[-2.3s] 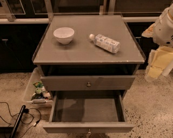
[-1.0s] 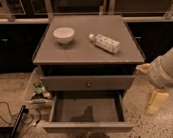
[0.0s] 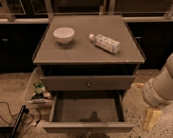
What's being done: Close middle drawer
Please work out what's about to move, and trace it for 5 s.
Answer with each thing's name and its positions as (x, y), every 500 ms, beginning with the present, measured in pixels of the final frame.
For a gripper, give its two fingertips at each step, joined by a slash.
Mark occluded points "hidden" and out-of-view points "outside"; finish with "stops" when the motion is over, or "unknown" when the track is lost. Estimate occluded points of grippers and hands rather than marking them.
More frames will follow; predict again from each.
robot gripper: (132, 85)/(145, 130) (126, 106)/(132, 133) (119, 127)/(121, 132) (119, 127)/(120, 131) (118, 127)/(119, 131) (116, 126)/(117, 130) (114, 126)/(115, 129) (113, 126)/(114, 130) (114, 127)/(114, 131) (112, 132)/(113, 137) (109, 134)/(111, 137)

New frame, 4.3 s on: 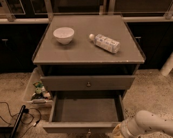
gray wooden drawer with metal knob: (88, 112) (88, 112) (88, 112) (88, 112) (88, 112) (88, 109) (88, 104) (88, 100) (88, 96) (88, 94) (88, 94)
robot gripper: (113, 132)/(114, 136) (110, 134)/(112, 137) (109, 134)/(111, 137) (109, 133)/(113, 137) (109, 131)/(115, 137) (109, 125)/(115, 137) (109, 118)/(115, 137) (109, 112)/(111, 123) (110, 105)/(112, 111) (112, 100)/(113, 105) (113, 97)/(116, 111)

